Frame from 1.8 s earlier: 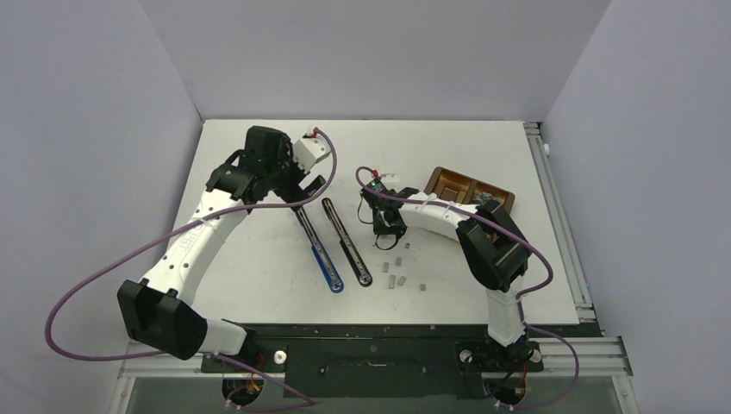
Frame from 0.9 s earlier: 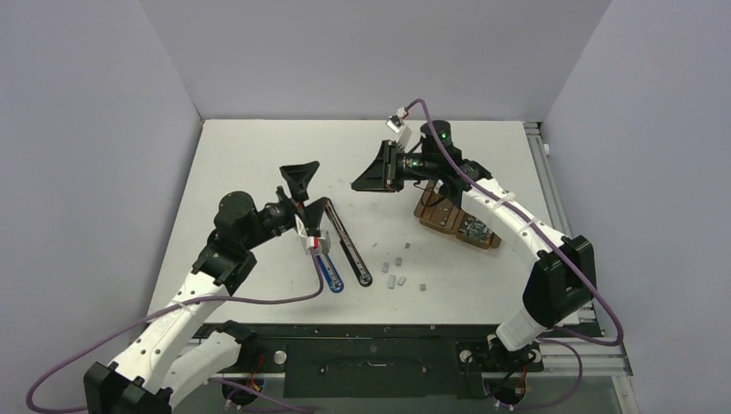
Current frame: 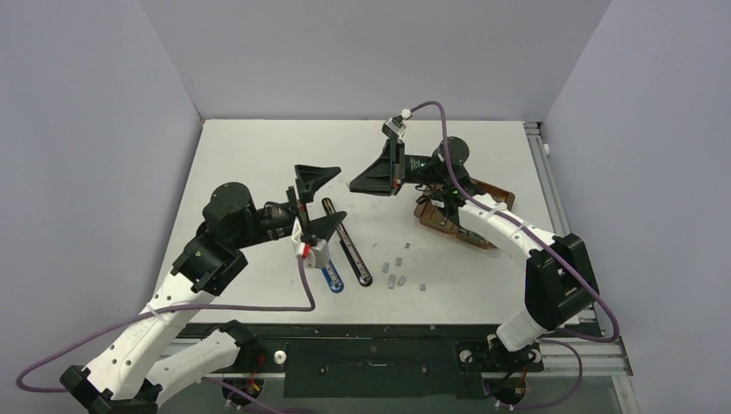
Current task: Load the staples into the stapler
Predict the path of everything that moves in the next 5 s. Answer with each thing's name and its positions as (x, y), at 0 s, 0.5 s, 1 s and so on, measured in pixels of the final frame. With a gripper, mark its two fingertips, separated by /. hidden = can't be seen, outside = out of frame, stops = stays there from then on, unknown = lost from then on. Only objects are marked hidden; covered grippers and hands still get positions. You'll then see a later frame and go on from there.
small grey staple strip: (346, 184) (343, 185) (340, 186) (339, 188) (333, 224) hidden hidden hidden hidden hidden hidden
robot's left gripper: (340, 169)/(346, 211) (340, 168)/(353, 209) (344, 177)/(351, 199) (346, 180)/(351, 194) (346, 186)/(349, 195) (349, 194)/(351, 200) (298, 183)/(305, 192) (272, 200)/(281, 205) stops
robot's right gripper: (350, 186)/(350, 188) (347, 188)/(346, 189) (345, 189)/(344, 191) (343, 190)/(342, 191) (343, 189)/(341, 192) (361, 187)/(365, 192) (361, 224)/(373, 223) (317, 230)/(329, 225) (311, 236)/(321, 231) (308, 232)/(315, 229) (311, 231)/(314, 230)

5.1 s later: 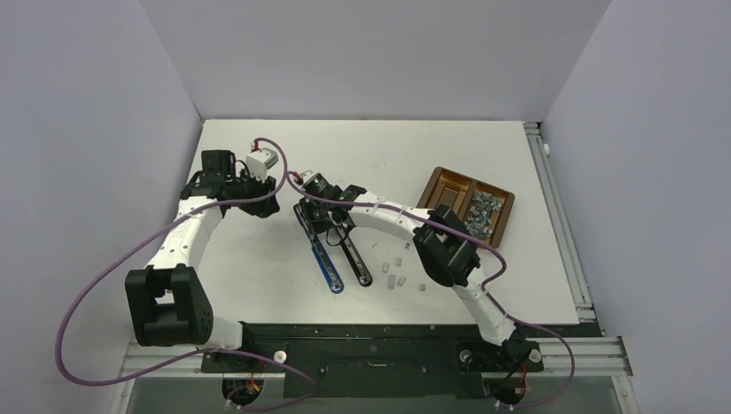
robot's left gripper: (270, 203)/(279, 208) (270, 203)/(279, 208) (246, 202)/(257, 205) (237, 199)/(250, 201) (236, 196)/(249, 198) (236, 193)/(248, 195) (236, 192)/(248, 195) (234, 190)/(247, 194) (233, 188)/(246, 191) stops
robot's right gripper: (311, 232)/(314, 230) (310, 227)/(313, 225) (285, 247)/(299, 238) (284, 268)/(298, 258) (285, 260)/(298, 252) (287, 254)/(300, 247) (283, 258)/(295, 250) (280, 257)/(293, 249) (286, 263)/(298, 254) (280, 267)/(292, 259) (279, 260)/(290, 252)

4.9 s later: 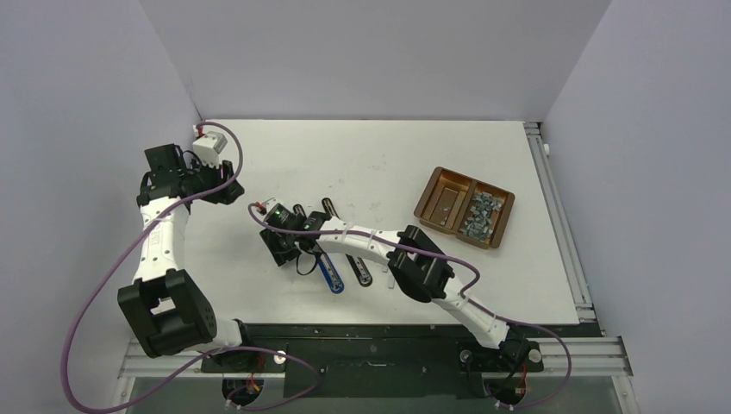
robot's left gripper: (230, 186)/(243, 189) (230, 186)/(243, 189) (229, 184)/(242, 187) (228, 183)/(241, 186) (234, 172)/(250, 180) (293, 165)/(307, 196) (333, 176)/(345, 208) (352, 168)/(364, 192) (360, 164)/(370, 183) (365, 169)/(370, 180) (370, 176)/(374, 184)
robot's right gripper: (278, 261)/(289, 253) (280, 255)/(291, 248) (284, 253)/(291, 248) (285, 252)/(290, 248) (303, 235)/(308, 233) (334, 195)/(338, 196) (355, 186)/(355, 189) (363, 177)/(363, 181) (364, 174)/(363, 178) (364, 176)/(363, 180) (365, 180)/(364, 184)

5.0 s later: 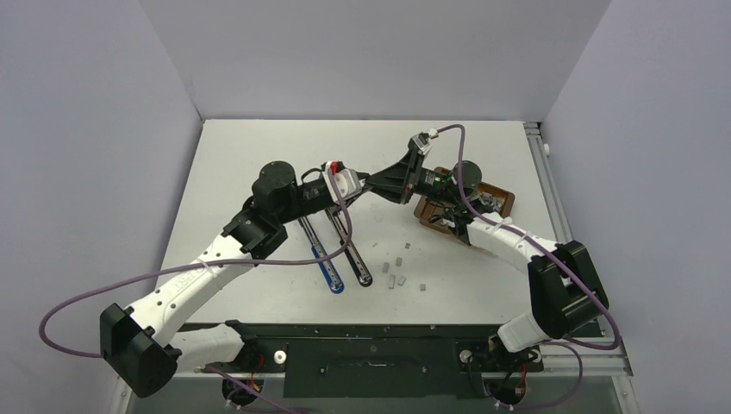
small grey staple strip: (364, 182) (399, 215) (417, 271) (417, 275) (410, 287) stops
robot's left gripper: (370, 176)/(374, 185) (358, 162)/(374, 199) (351, 174)/(366, 211) (350, 181)/(364, 218) (348, 181)/(362, 218) (326, 176)/(346, 212) (262, 180)/(293, 199) (247, 191)/(279, 208) stops
robot's right gripper: (365, 181)/(364, 185) (399, 212)/(401, 217) (417, 268)/(421, 274) (416, 270)/(421, 277) (411, 255)/(421, 267) (405, 274)/(420, 277) (417, 278)/(431, 278) (418, 285)/(429, 284) (418, 283)/(427, 283) (420, 282)/(425, 282) (419, 275)/(422, 275)

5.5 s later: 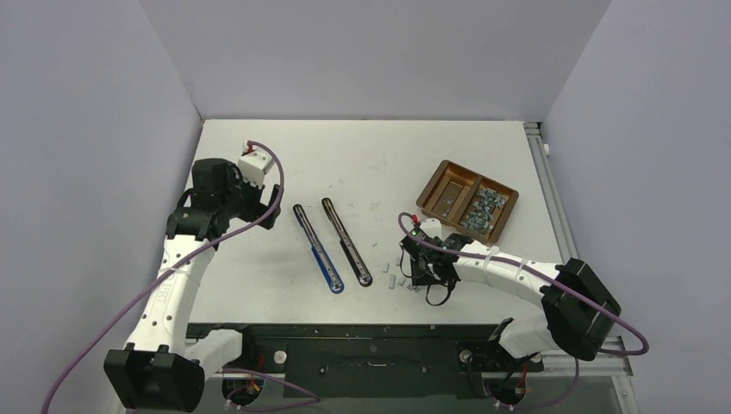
robot's right gripper: (418, 281)/(429, 280) (399, 272)/(413, 271) (396, 278)/(407, 277) (397, 278)/(407, 278) (400, 279)/(409, 279) stops

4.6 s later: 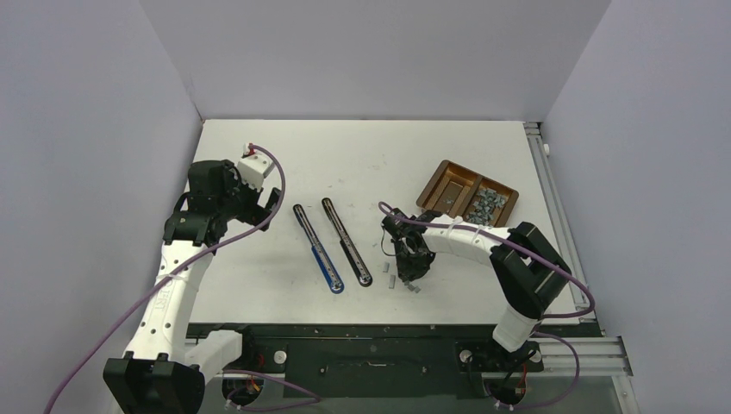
small grey staple strip: (404, 281) (405, 280) hidden hidden hidden hidden (386, 234) stops
robot's right gripper: (404, 280)/(410, 279) (405, 277)/(410, 276) (398, 254)/(403, 253) (380, 225)/(384, 224) (386, 231)/(390, 230) (383, 236)/(392, 234) (380, 235)/(393, 231) (382, 235)/(395, 233) (384, 236)/(393, 235) (385, 238)/(391, 236) (383, 238)/(388, 238)

